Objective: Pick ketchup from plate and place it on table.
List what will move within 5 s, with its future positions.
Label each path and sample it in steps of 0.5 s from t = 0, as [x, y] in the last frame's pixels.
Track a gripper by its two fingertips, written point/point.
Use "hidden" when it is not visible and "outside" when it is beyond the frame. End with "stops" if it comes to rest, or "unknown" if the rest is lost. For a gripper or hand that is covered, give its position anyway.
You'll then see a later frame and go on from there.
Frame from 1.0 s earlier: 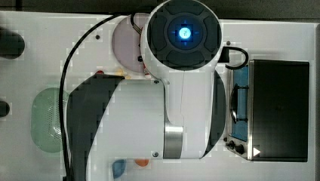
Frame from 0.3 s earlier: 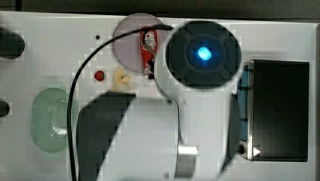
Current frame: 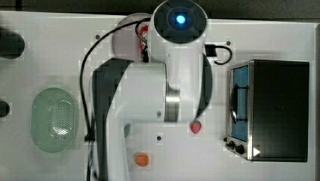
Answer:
red ketchup bottle: [149, 51] [149, 51] hidden hidden hidden hidden hidden [151, 57] [175, 70] [191, 89] hidden
gripper: [176, 83]/[153, 64] [167, 78]/[144, 70] [163, 67]/[141, 61] [162, 56]/[142, 53] [162, 52]/[142, 49] [160, 45]/[143, 43] [160, 45]/[146, 42] [162, 51]/[145, 48] [186, 50]/[165, 43] [198, 91]/[180, 83] [180, 111]/[165, 106]

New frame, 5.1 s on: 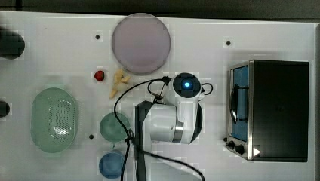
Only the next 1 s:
gripper: [178, 113]/[163, 107] [181, 111]/[160, 104] [185, 98]/[163, 88]

